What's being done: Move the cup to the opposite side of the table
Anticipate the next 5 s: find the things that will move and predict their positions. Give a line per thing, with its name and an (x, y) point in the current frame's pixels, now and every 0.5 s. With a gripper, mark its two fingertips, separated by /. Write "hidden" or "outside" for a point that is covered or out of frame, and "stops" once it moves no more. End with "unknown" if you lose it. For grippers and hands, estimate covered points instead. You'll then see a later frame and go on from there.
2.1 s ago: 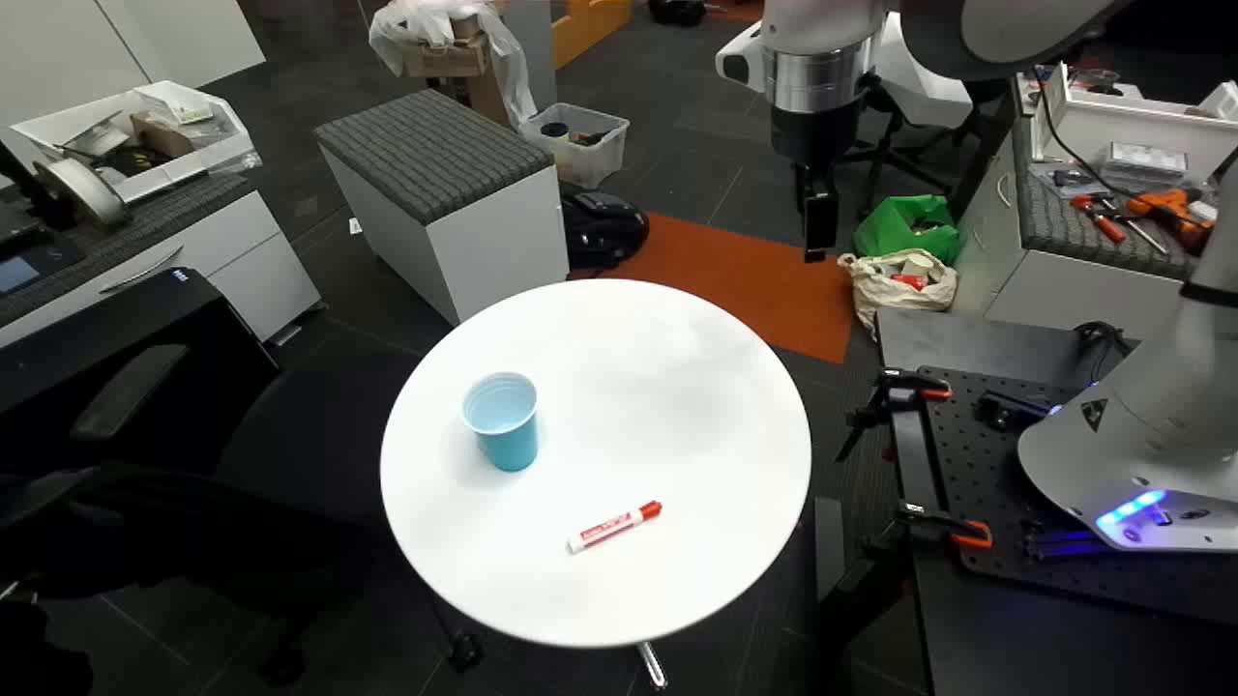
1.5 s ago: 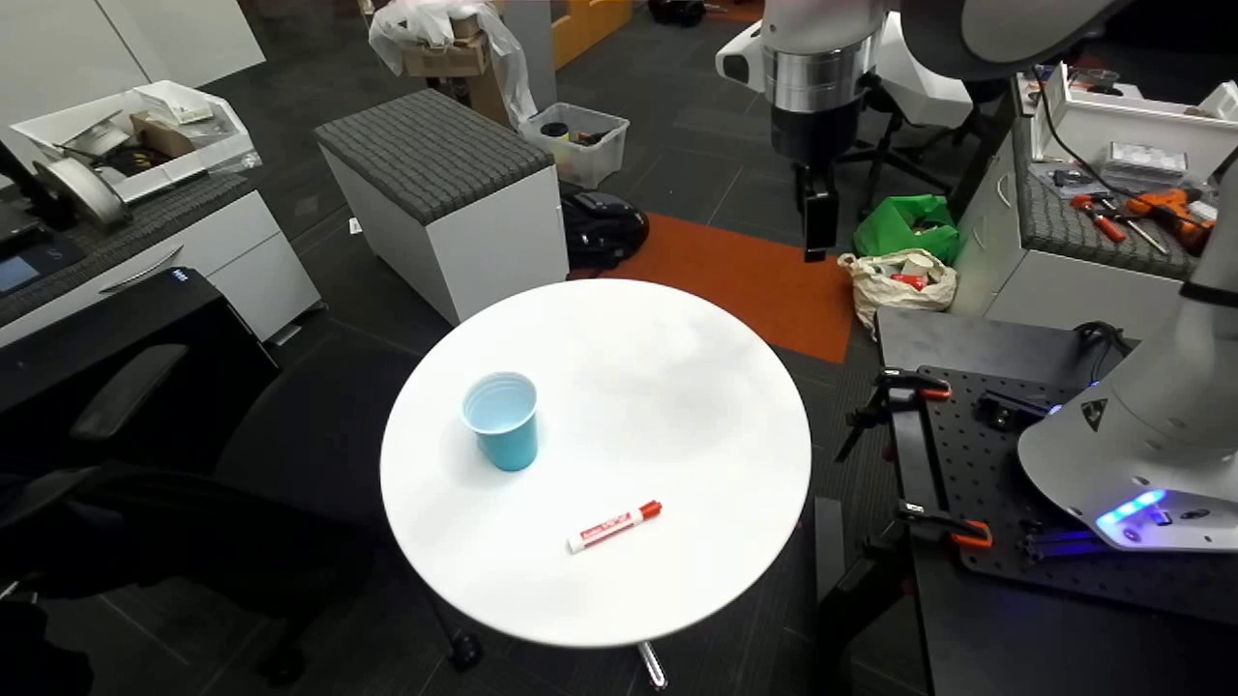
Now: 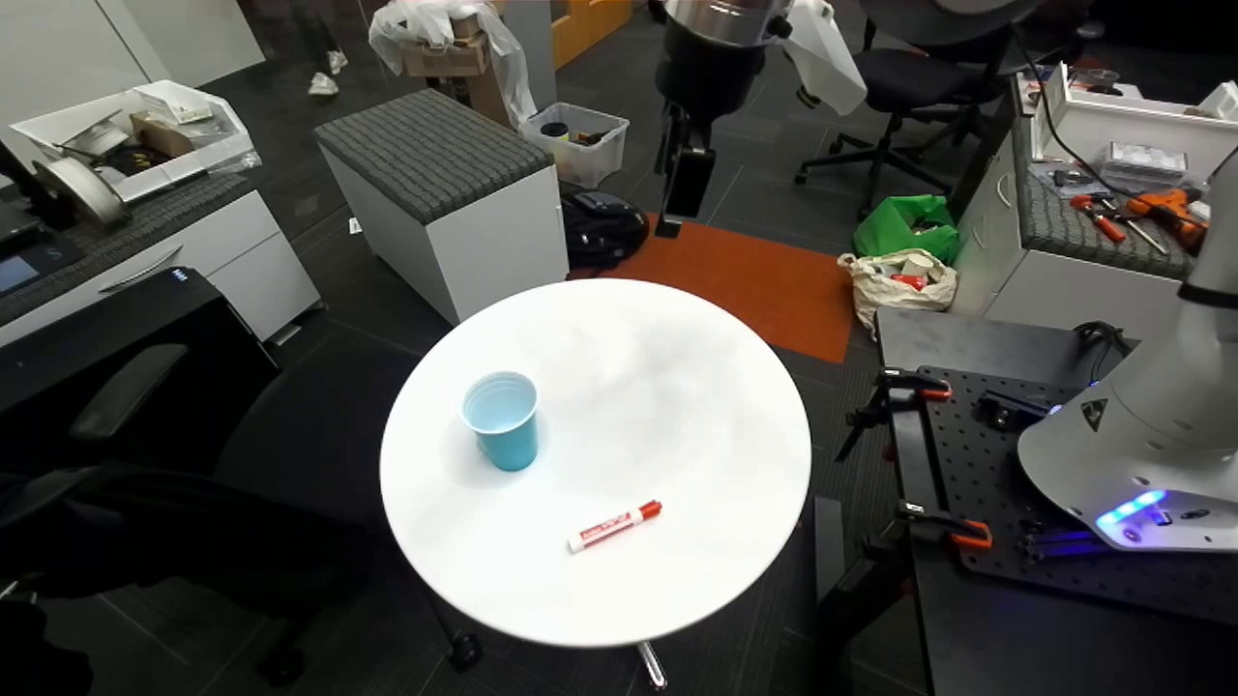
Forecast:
blue plastic cup: (503, 421) (503, 421) (503, 421) (503, 421) (503, 421) (503, 421) (503, 421) (503, 421) (501, 416) (499, 407) (512, 382)
gripper: (661, 174)/(664, 232) (595, 212)/(594, 266) (546, 242)/(543, 295) (519, 279)/(517, 332) (506, 293)/(505, 345) (510, 318)/(511, 369) (517, 346)/(519, 395) (515, 360)/(519, 404) (511, 376)/(512, 392) (501, 374)/(501, 377) (487, 351)/(487, 354)

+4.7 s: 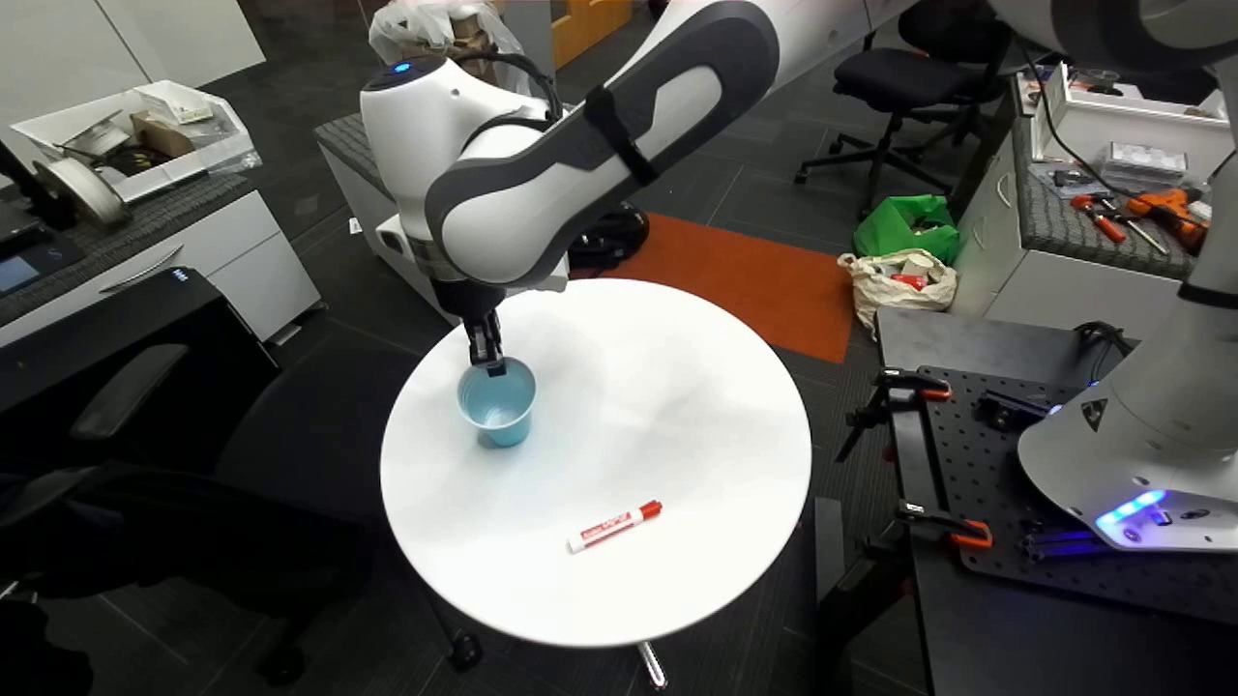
blue plastic cup: (497, 402) (524, 365) (551, 328) (579, 298) (610, 300) (639, 302) (645, 314) (650, 325) stops
gripper: (496, 369)/(496, 372) (486, 327)/(486, 330) (532, 277)/(532, 279) (588, 262)/(588, 264) (633, 268)/(632, 270) (651, 272)/(650, 274) (660, 283)/(659, 284) (661, 295)/(660, 296) (656, 299)/(653, 302) (657, 289)/(646, 304) (650, 246)/(633, 268)

